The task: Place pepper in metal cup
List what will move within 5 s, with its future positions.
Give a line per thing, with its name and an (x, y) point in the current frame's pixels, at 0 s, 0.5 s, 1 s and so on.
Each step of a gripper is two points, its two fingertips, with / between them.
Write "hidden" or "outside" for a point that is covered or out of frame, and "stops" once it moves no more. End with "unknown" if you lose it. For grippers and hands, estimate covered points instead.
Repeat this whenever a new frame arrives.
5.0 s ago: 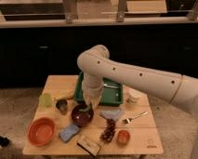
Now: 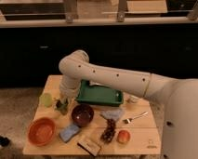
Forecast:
green chili pepper: (63, 106) (62, 106) (60, 106) (59, 106) (58, 106) (56, 105) stops
robot's right gripper: (67, 107)/(65, 106) (65, 107)/(64, 106) (62, 106)/(61, 106) (61, 107)/(60, 106) (60, 107)/(58, 106) stops

